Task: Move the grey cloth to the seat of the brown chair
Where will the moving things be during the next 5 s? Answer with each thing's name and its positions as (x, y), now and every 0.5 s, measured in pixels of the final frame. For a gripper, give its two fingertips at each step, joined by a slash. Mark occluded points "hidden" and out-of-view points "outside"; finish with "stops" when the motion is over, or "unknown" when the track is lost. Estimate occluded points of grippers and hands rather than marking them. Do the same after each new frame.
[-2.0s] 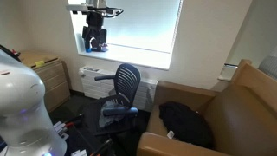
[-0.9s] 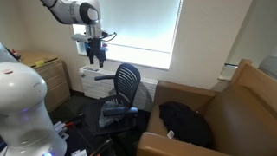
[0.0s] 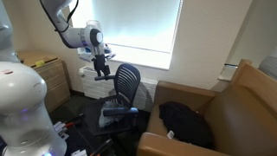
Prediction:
gripper: (107, 79)/(100, 76) (107, 87)/(100, 84) (108, 92)/(101, 89) (110, 94)/(104, 90) (109, 101)/(103, 98) (112, 102)/(106, 99) (112, 114)/(108, 110) (115, 115)/(110, 111) (120, 118)/(116, 114) (119, 118)/(116, 115) (117, 112)/(116, 111)

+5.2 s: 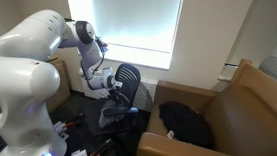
grey cloth: (111, 113) (111, 113) (111, 114) (111, 114) (112, 115) (114, 104) (117, 93) (120, 80) (129, 62) (132, 58) (151, 69)
gripper: (117, 105)/(117, 105) (117, 95)/(116, 94) (117, 112)/(113, 108) (121, 117)/(118, 112) (122, 113)/(120, 111) (121, 102)/(120, 101) (121, 86)/(121, 85) (124, 68)/(124, 67) (133, 50)/(133, 49) (137, 45)/(137, 44) (156, 37)/(157, 35)

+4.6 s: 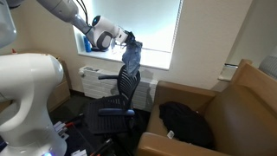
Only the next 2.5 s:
grey cloth: (132, 58) (155, 71) (178, 85) (199, 98) (199, 106) (198, 114)
gripper: (138, 45)/(138, 43) (164, 35)/(164, 33) (202, 51)/(203, 50) (205, 76)/(207, 75) (204, 82)/(206, 80) (211, 100)/(213, 100)

